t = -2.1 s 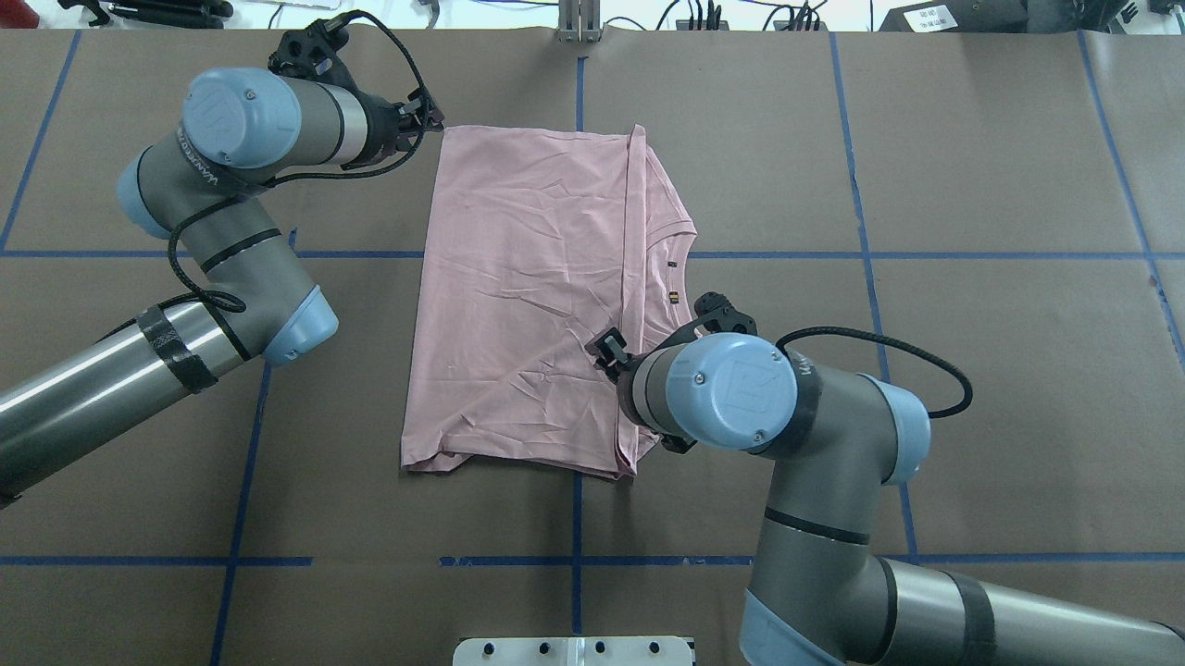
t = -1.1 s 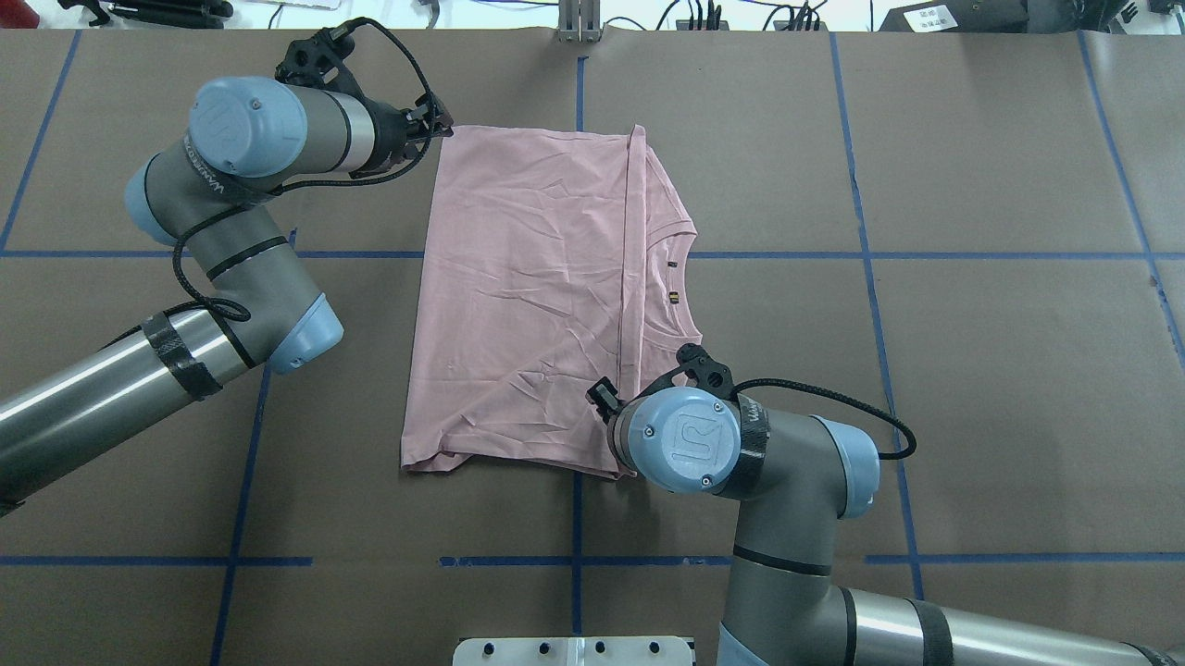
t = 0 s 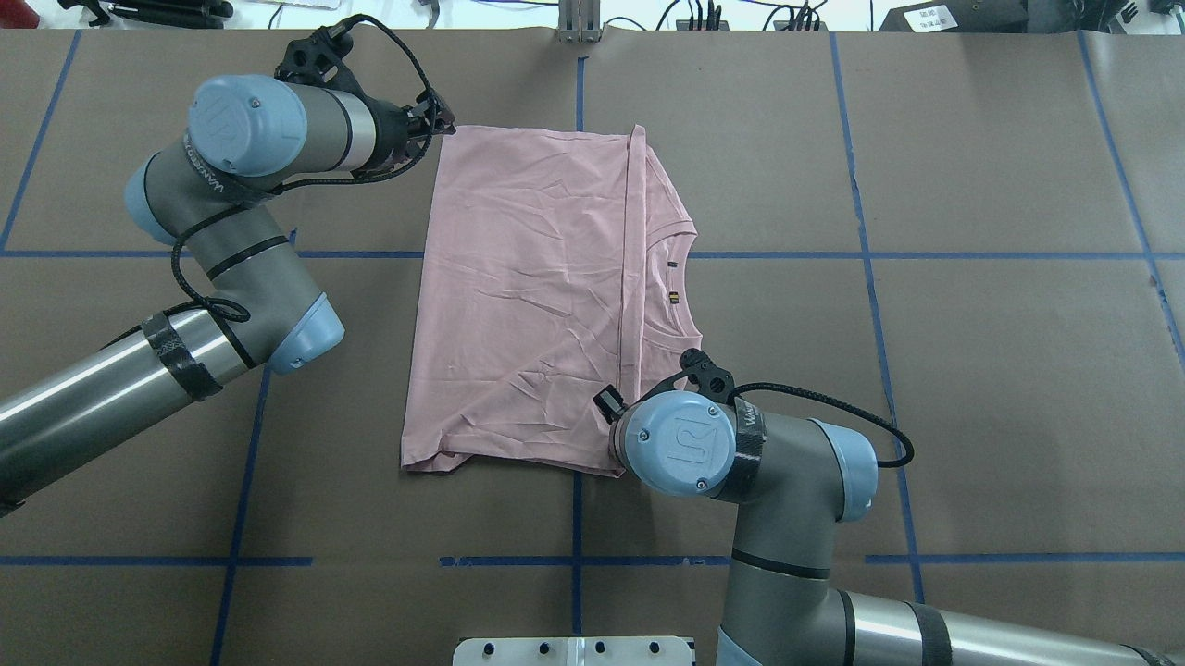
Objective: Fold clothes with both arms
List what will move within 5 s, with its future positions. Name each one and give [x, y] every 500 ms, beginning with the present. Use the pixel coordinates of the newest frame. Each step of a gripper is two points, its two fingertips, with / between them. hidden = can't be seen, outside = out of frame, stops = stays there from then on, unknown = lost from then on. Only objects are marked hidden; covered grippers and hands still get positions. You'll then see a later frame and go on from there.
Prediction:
pink shirt: [546, 302] [549, 305] [552, 307] [554, 312] [557, 316] [559, 320] [559, 320] [559, 320] [560, 321] [565, 337] [573, 351]
robot's left gripper: [421, 151]/[450, 128] [427, 154]/[457, 132] [435, 180]/[464, 157] [438, 296]/[468, 273] [429, 400]/[466, 377] [416, 443]/[455, 420] [406, 487]/[443, 464] [410, 489]/[435, 474] [424, 486]/[425, 485] [423, 489]/[424, 488] [422, 508]/[423, 508]
robot's right gripper: [627, 439]/[629, 440] [628, 442]/[629, 443] [637, 446]/[638, 447] [640, 453]/[642, 454] [645, 454]/[646, 456] [643, 453]/[644, 455] [643, 453]/[644, 454] [643, 454]/[644, 455] [646, 456]/[647, 457] [653, 458]/[654, 459] [674, 477]/[675, 478]

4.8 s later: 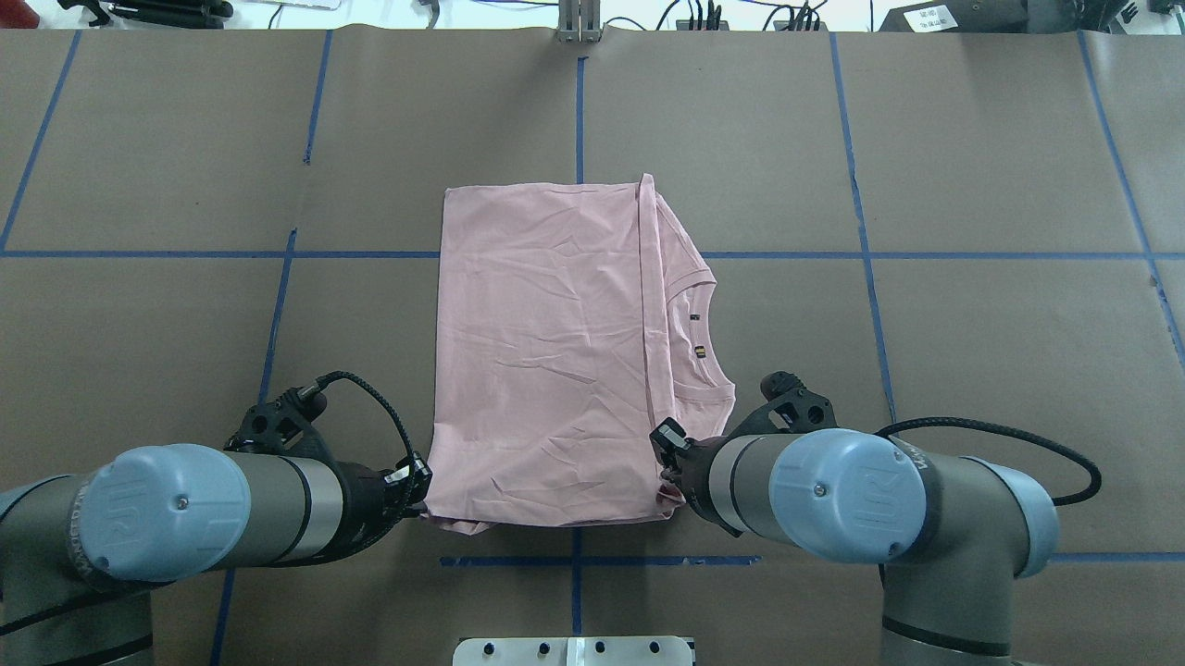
pink shirt: [570, 359] [577, 335] [584, 312] [585, 288] [583, 282] [605, 260] stops
robot's left gripper: [421, 503]/[422, 503] [435, 492]/[436, 492] [441, 312]/[442, 311] [432, 226]/[432, 225] [442, 210]/[443, 209] [408, 185]/[425, 175] [410, 177]/[438, 160] [380, 202]/[408, 191] [154, 187]/[185, 193] outside outside
robot's right gripper: [669, 472]/[670, 473] [673, 452]/[675, 454] [672, 296]/[673, 297] [663, 210]/[664, 211] [663, 200]/[664, 201] [682, 155]/[695, 163] [685, 111]/[738, 145] [787, 141]/[844, 175] [1017, 159]/[1081, 171] outside outside

